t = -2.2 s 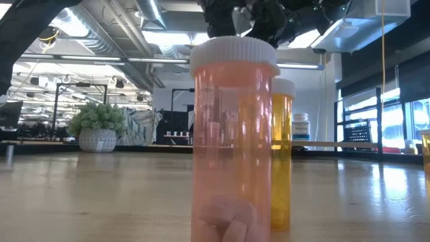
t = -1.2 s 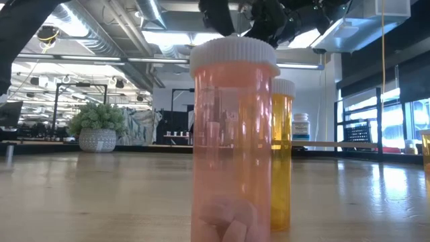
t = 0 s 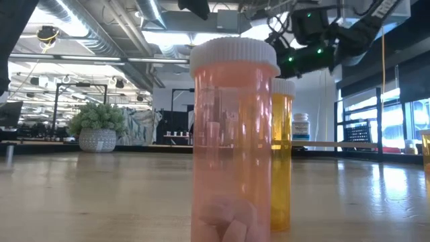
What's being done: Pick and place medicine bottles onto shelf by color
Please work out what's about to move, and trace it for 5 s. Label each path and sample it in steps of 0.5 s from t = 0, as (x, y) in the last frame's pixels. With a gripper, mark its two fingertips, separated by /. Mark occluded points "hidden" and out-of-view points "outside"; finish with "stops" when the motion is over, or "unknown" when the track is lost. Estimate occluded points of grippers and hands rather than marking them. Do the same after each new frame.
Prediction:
robot's right gripper: (238, 78)/(242, 82) (228, 96)/(233, 98) (227, 112)/(232, 114) (222, 119)/(227, 120) (225, 126)/(230, 127) stops

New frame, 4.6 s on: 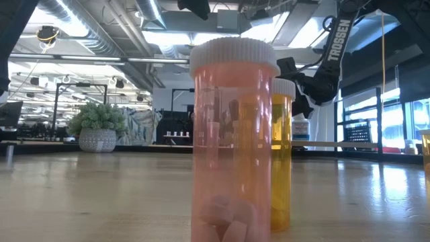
robot's left gripper: (208, 20)/(210, 14) (207, 21)/(208, 15) (205, 22)/(207, 15) (205, 22)/(207, 15) (201, 23)/(203, 16) (183, 1)/outside outside outside (187, 8)/outside (190, 44)/(189, 30) (158, 54)/(158, 40)
robot's right gripper: (224, 129)/(231, 131) (223, 125)/(231, 127) (223, 119)/(230, 122) (222, 114)/(229, 117) (229, 74)/(236, 77) (277, 46)/(277, 51) (322, 32)/(317, 38) (341, 29)/(333, 38) stops

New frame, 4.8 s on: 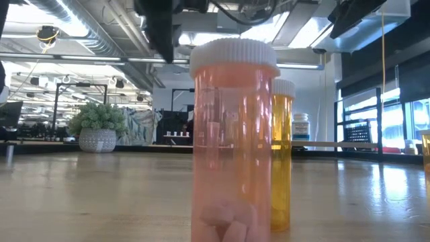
robot's left gripper: (170, 60)/(169, 46) (155, 46)/(154, 30) (153, 106)/(151, 95) (178, 145)/(177, 139) (199, 153)/(201, 151) (203, 151)/(203, 147) (205, 149)/(206, 145) (211, 143)/(212, 139) (209, 145)/(211, 141) (210, 154)/(212, 151) (217, 161)/(220, 158)
robot's right gripper: (341, 29)/(332, 38) (330, 22)/(321, 31) (322, 16)/(314, 25) stops

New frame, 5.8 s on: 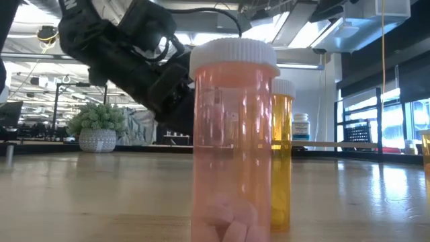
pink pill bottle: (214, 128) (214, 101) (214, 79) hidden hidden hidden hidden hidden hidden hidden hidden
robot's left gripper: (217, 137)/(217, 136) (206, 94)/(206, 91) (210, 77)/(209, 74) (210, 77)/(210, 74) (208, 78)/(208, 75) (209, 76)/(208, 74) (208, 77)/(208, 74) (207, 78)/(207, 76) stops
robot's right gripper: (316, 12)/(310, 22) (293, 25)/(285, 30) (253, 44)/(246, 47) (224, 43)/(217, 46) (216, 50)/(209, 52) (212, 53)/(206, 55) stops

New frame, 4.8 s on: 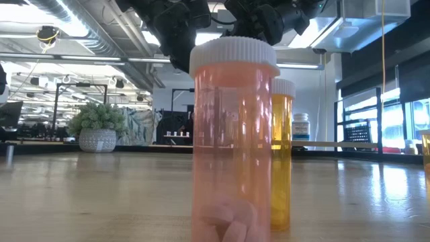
robot's left gripper: (208, 80)/(208, 75) (197, 87)/(196, 83) (186, 83)/(187, 81) (180, 55)/(181, 52) stops
robot's right gripper: (211, 55)/(207, 57) (211, 56)/(207, 58) (215, 60)/(212, 63) (242, 61)/(242, 63) (257, 89)/(259, 91) (250, 110)/(253, 110) (249, 120)/(252, 119) (250, 121)/(253, 120) (248, 121)/(251, 120) (248, 121)/(253, 120) (243, 117)/(248, 118)

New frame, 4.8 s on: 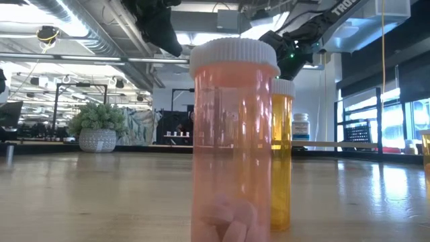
robot's left gripper: (181, 55)/(182, 51) (181, 55)/(182, 51) (180, 55)/(182, 51) (169, 52)/(170, 47) (168, 50)/(168, 44) (170, 46)/(170, 39) (178, 26)/(175, 15) stops
robot's right gripper: (246, 121)/(251, 121) (243, 114)/(249, 114) (250, 100)/(256, 101) (287, 47)/(284, 54) (380, 38)/(373, 51) (424, 45)/(413, 63) outside/(420, 110) outside/(426, 131) outside/(426, 143) outside/(429, 146) outside

